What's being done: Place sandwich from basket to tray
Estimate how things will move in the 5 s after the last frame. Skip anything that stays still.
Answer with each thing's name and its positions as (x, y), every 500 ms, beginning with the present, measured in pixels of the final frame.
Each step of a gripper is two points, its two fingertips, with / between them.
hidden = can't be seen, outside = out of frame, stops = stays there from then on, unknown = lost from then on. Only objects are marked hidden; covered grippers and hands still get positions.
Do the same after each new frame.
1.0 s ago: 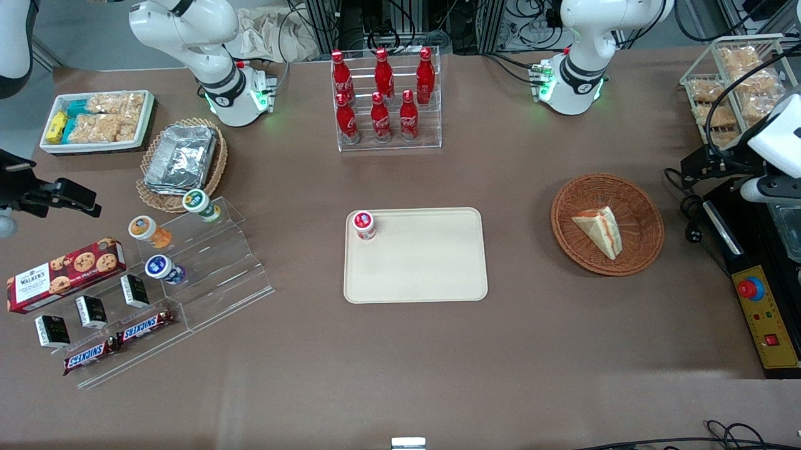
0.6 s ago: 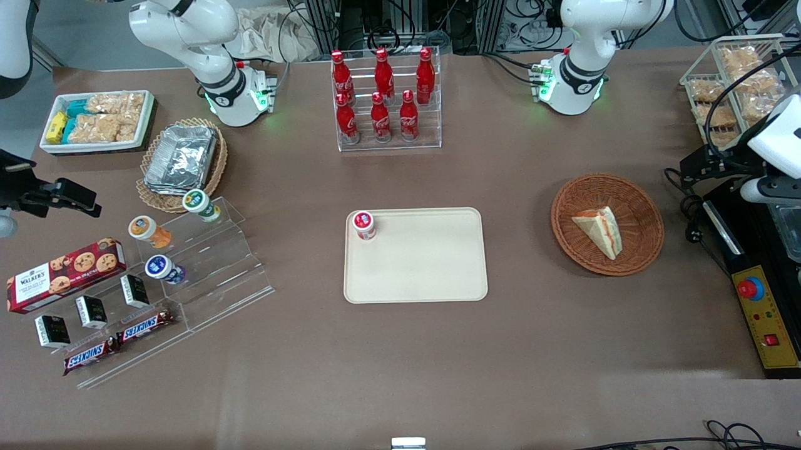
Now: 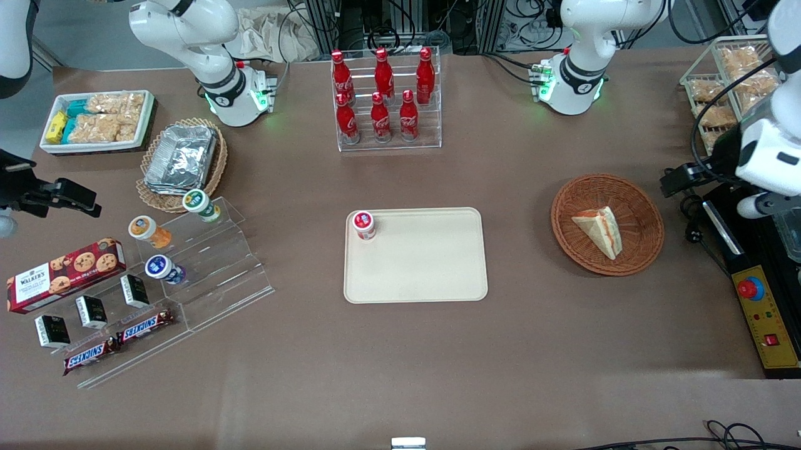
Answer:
triangular sandwich: (601, 231) (601, 231) (601, 231) (601, 231) (601, 231) (611, 228) (629, 224) (649, 213) (645, 198) (562, 206) (498, 228)
gripper: (665, 195)/(712, 180) (632, 207)/(668, 185) (613, 217)/(641, 194) (596, 225)/(621, 205) (591, 232)/(615, 213) (591, 230)/(604, 221) (608, 224)/(617, 219) (657, 201)/(667, 197) (634, 179)/(647, 178) (550, 176)/(562, 176) (488, 203)/(498, 204)

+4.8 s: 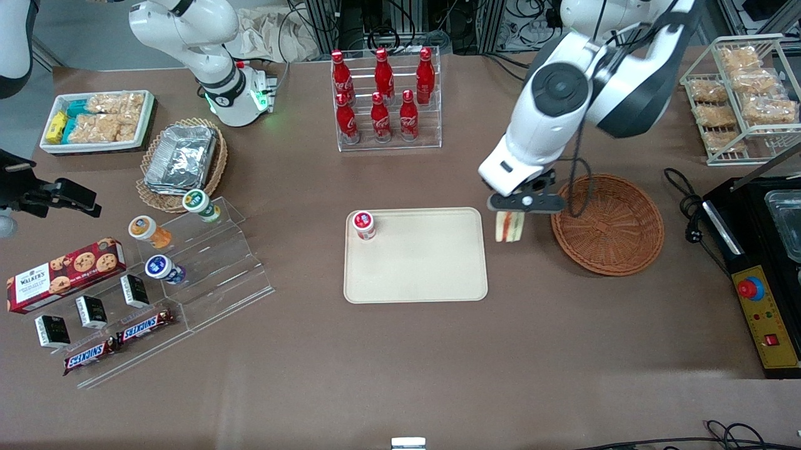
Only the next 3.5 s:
triangular sandwich: (509, 220) (475, 243) (471, 248) (467, 252) stops
gripper: (505, 193)/(515, 193) (471, 220)/(481, 221) (461, 235)/(470, 235) (460, 243)/(471, 243) (448, 244)/(482, 244) (457, 245)/(496, 241) (534, 214)/(580, 208) (635, 172)/(686, 175)

